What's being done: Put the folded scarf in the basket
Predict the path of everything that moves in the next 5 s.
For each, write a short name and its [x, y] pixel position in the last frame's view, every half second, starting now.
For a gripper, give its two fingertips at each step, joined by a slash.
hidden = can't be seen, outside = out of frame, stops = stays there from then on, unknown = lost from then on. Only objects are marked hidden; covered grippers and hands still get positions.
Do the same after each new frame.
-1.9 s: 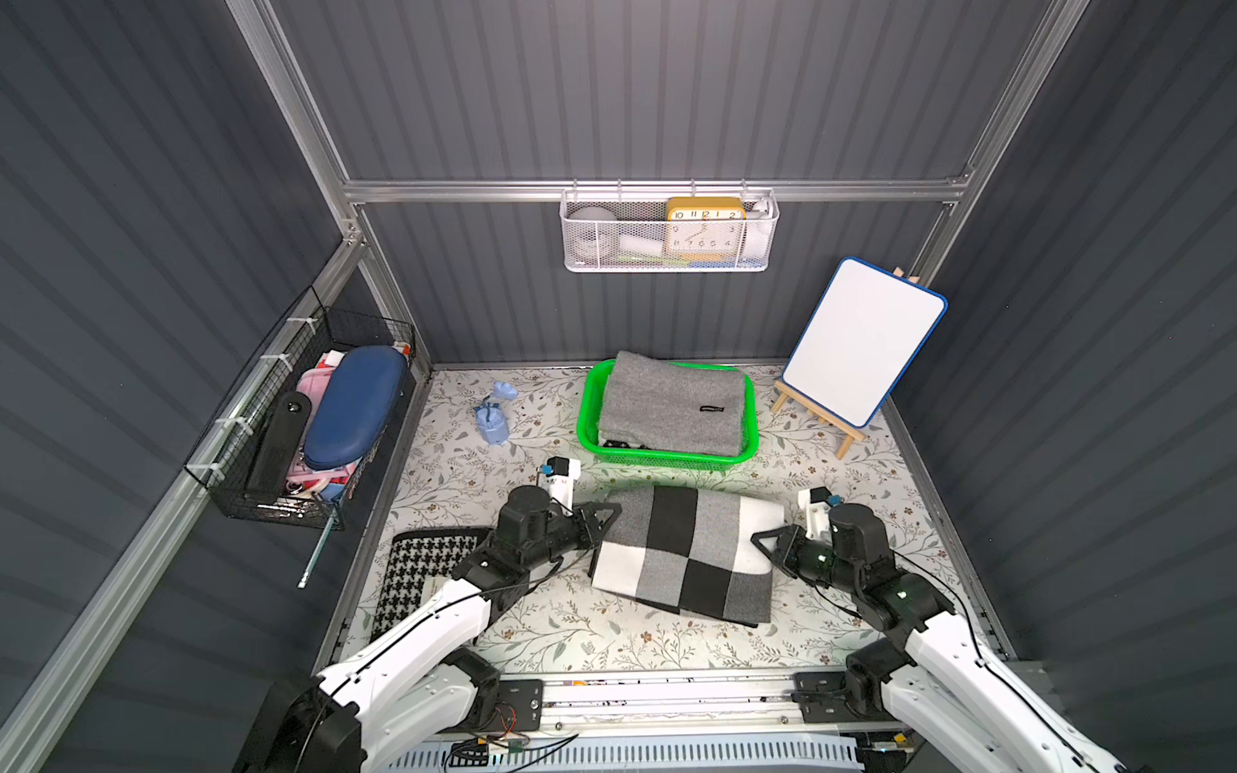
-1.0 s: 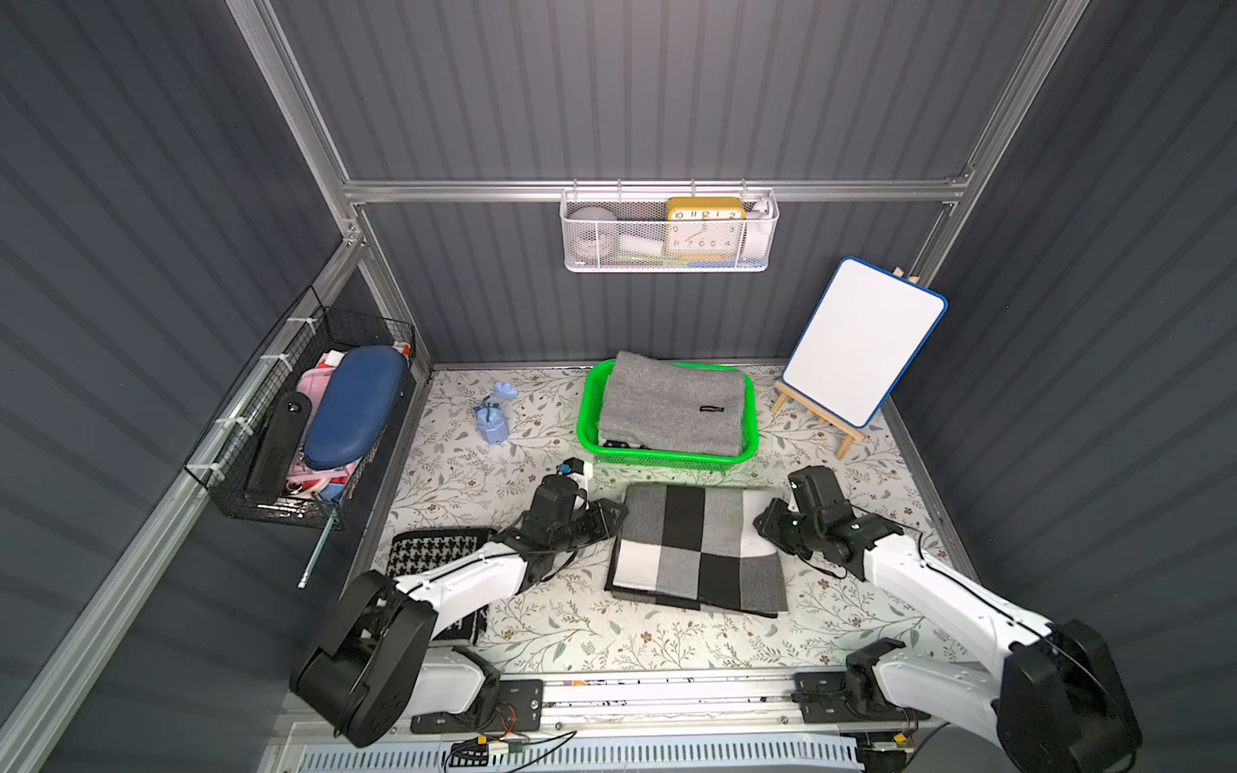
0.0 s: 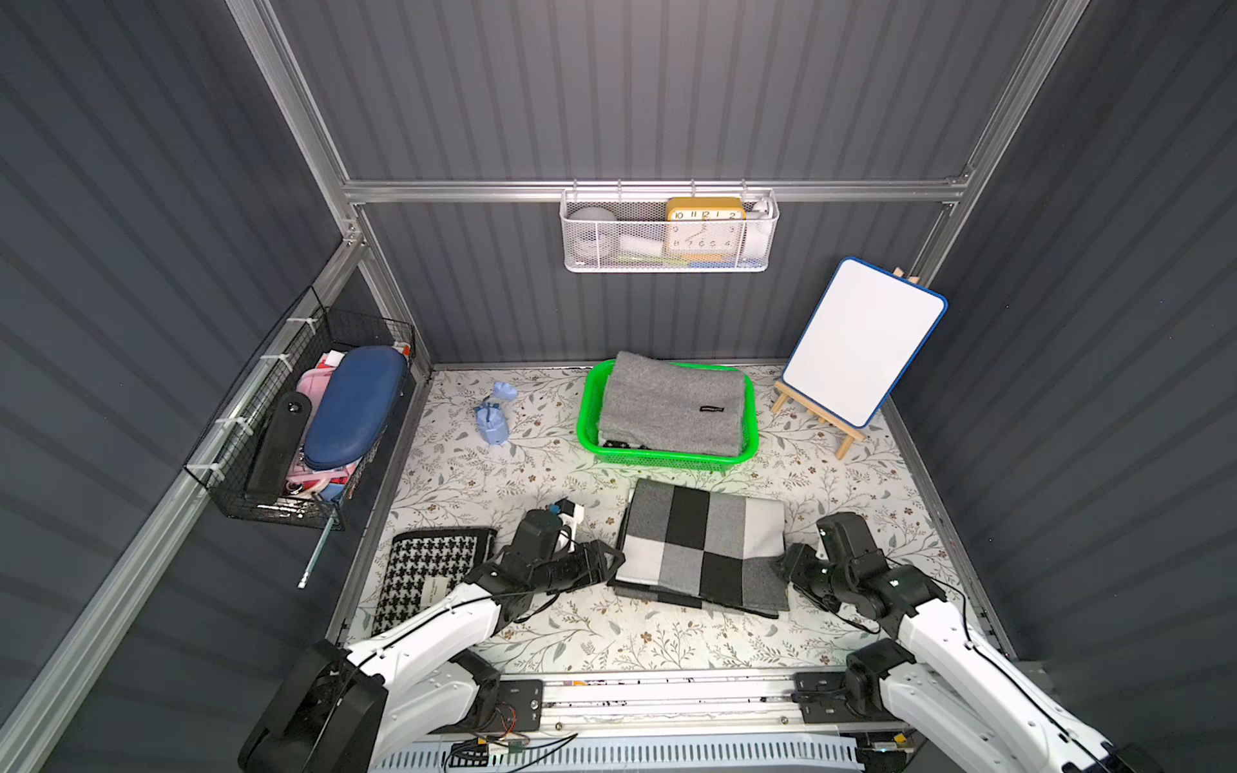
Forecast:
robot's left gripper: [601, 564]/[623, 557] [613, 587]/[633, 578] [616, 574]/[634, 566] [625, 563]/[635, 558] [622, 558]/[633, 553] [622, 568]/[633, 562] [632, 563]/[632, 563] [618, 607]/[635, 598] [616, 559]/[651, 541] [618, 542]/[646, 529] [634, 535]/[635, 535]
robot's right gripper: [772, 564]/[793, 578] [769, 562]/[790, 577] [769, 566]/[790, 581] [769, 567]/[789, 582] [768, 568]/[789, 583] [768, 568]/[789, 583] [770, 568]/[791, 584] [770, 560]/[794, 579] [757, 541]/[786, 557] [749, 533]/[775, 547] [751, 538]/[752, 538]

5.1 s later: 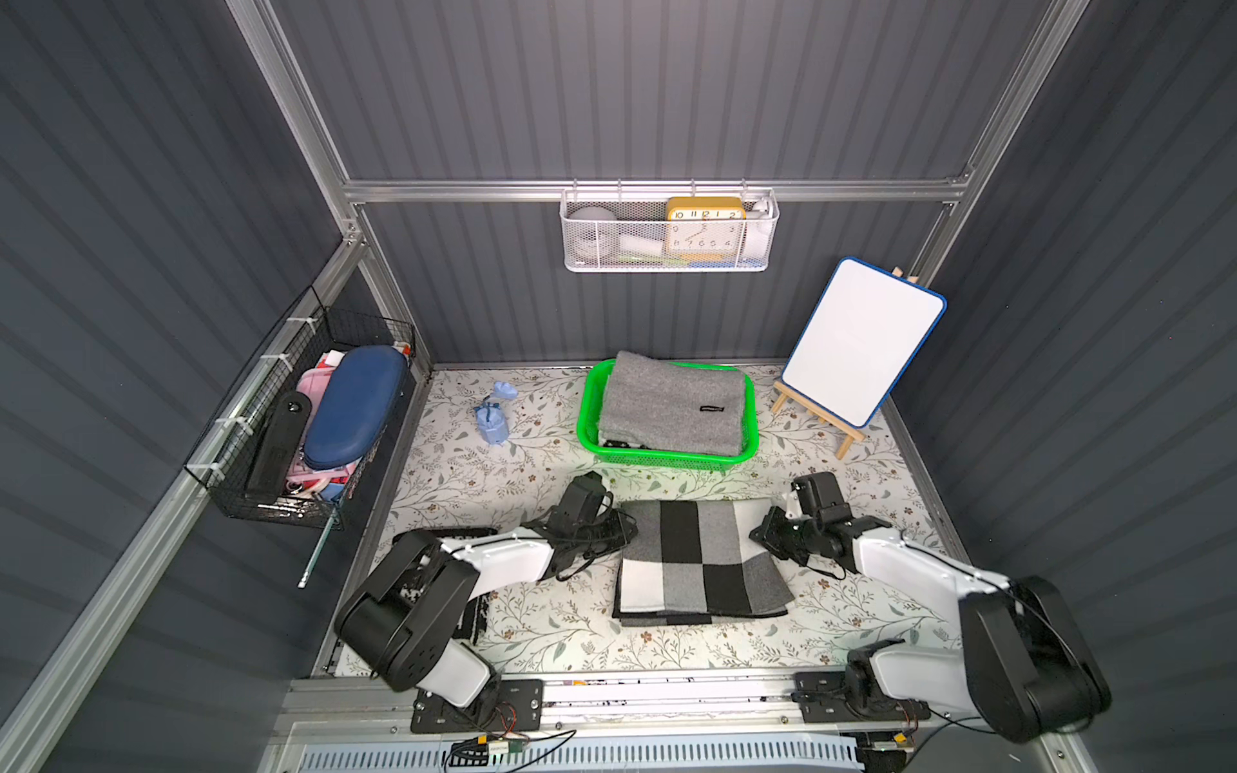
black, grey and white checked scarf: [702, 560] [699, 510] [689, 440] [674, 402] [677, 393] [677, 397] stops
robot's left gripper: [634, 531]/[635, 530] [631, 481]/[633, 481] [623, 391]/[624, 391] [608, 361]/[609, 360] [626, 340]/[627, 340] [607, 361]/[636, 357] [635, 342]/[671, 343] [572, 474]/[611, 466] [503, 537]/[542, 507] [481, 555]/[515, 517] [466, 562]/[493, 520]
robot's right gripper: [752, 536]/[753, 537] [763, 504]/[764, 505] [741, 420]/[743, 421] [727, 378]/[729, 380] [733, 379]/[735, 381] [731, 372]/[747, 383] [753, 381]/[772, 391] [779, 478]/[797, 489] [784, 513]/[802, 527] stops

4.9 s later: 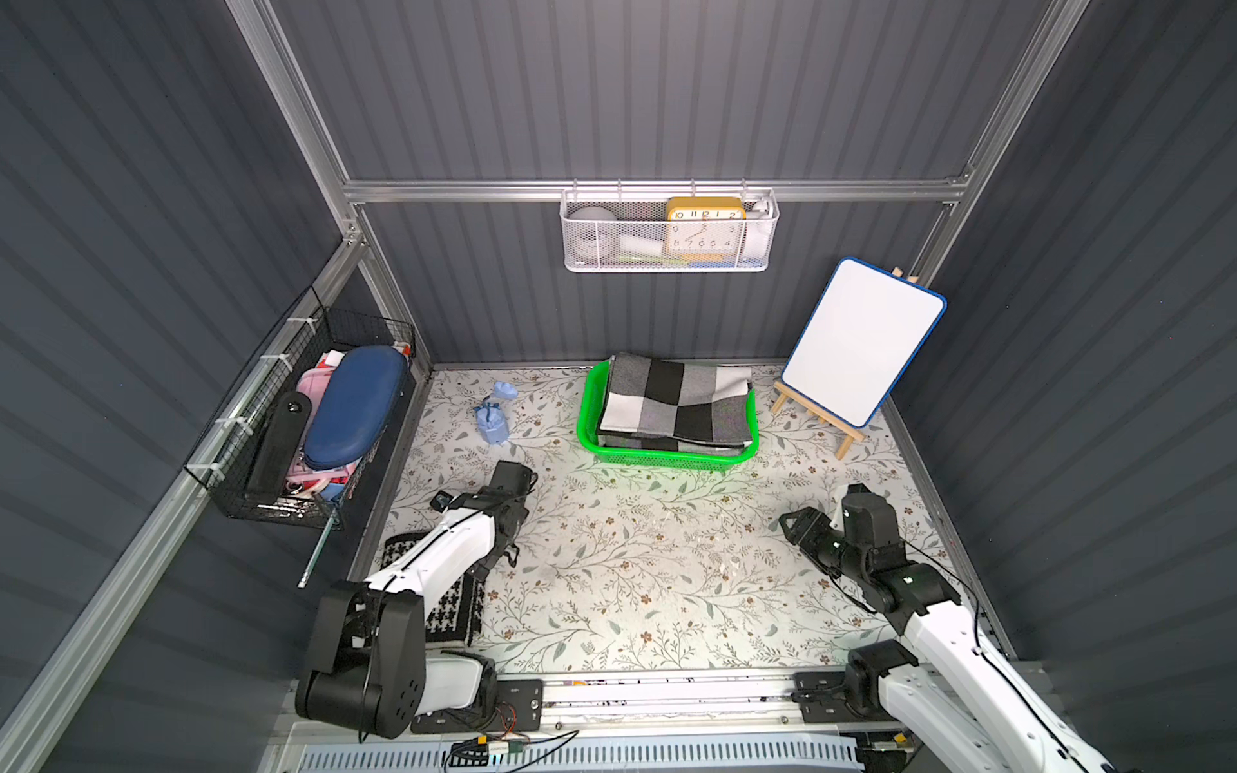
black and white houndstooth scarf: [427, 589] [421, 591] [433, 578] [545, 543] [634, 542] [636, 543] [636, 543] [654, 508] [673, 471] [690, 428] [690, 379]
robot's left gripper: [471, 560]/[500, 519] [467, 558]/[477, 538] [486, 535]/[486, 535] [601, 544]/[601, 544] [659, 554]/[700, 552] [592, 516]/[631, 501] [579, 564]/[615, 540] [598, 560]/[621, 544] [620, 522]/[622, 522] [659, 414]/[661, 414] [662, 362]/[664, 362]
robot's right gripper: [781, 518]/[798, 534] [780, 521]/[798, 537] [781, 521]/[799, 537] [783, 524]/[801, 540] [780, 529]/[800, 546] [722, 529]/[748, 538] [676, 526]/[704, 533] [659, 535]/[685, 540] [678, 532]/[680, 532] [729, 440]/[731, 441] [726, 389]/[728, 390]

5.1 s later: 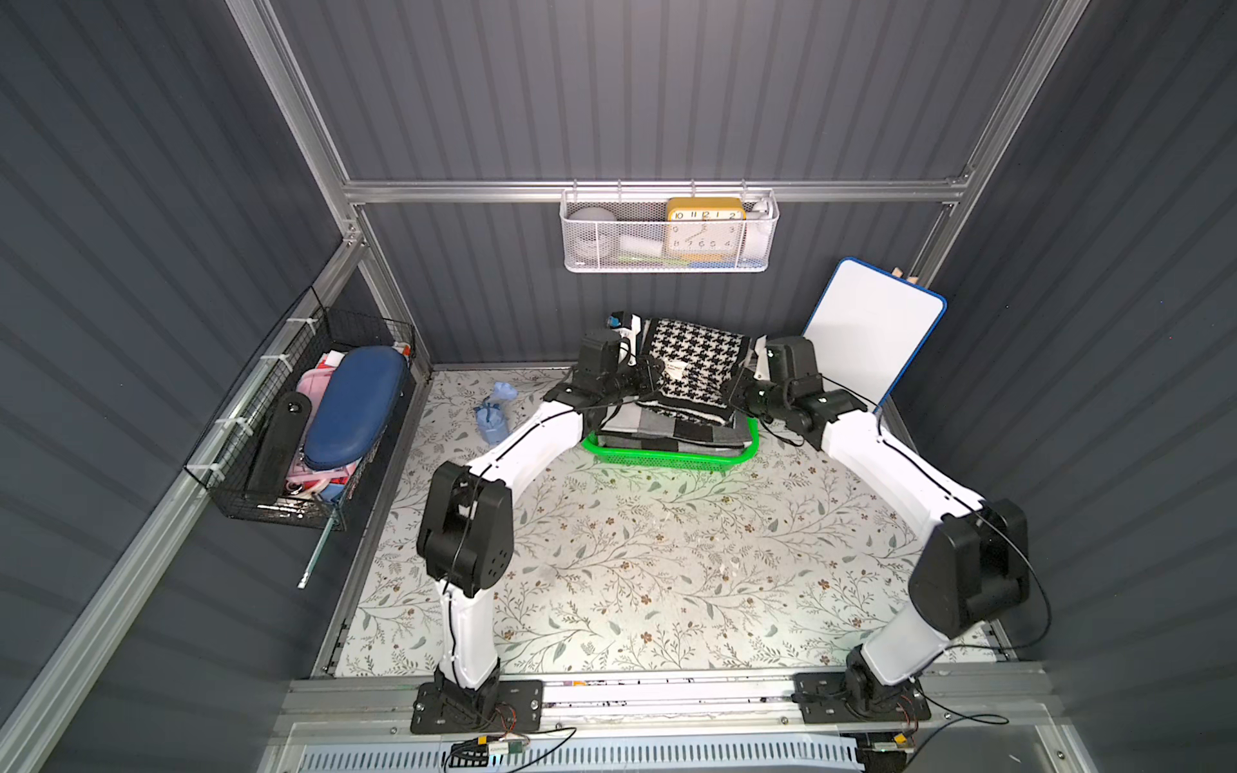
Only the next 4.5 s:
robot's left gripper: [659, 364]/[661, 364] [657, 389]/[659, 388] [633, 375]/[667, 372] [598, 354]/[639, 363] [535, 436]/[582, 439] [495, 454]/[547, 447] [467, 459]/[517, 451] [454, 461]/[503, 452] [467, 442]/[513, 442] [477, 444]/[522, 447]
robot's right gripper: [722, 389]/[723, 389] [715, 411]/[716, 411] [713, 404]/[733, 413] [776, 415]/[801, 425] [827, 465]/[870, 489] [823, 481]/[873, 499] [814, 489]/[866, 501] [820, 466]/[869, 479] [807, 464]/[852, 473] [798, 458]/[843, 464]

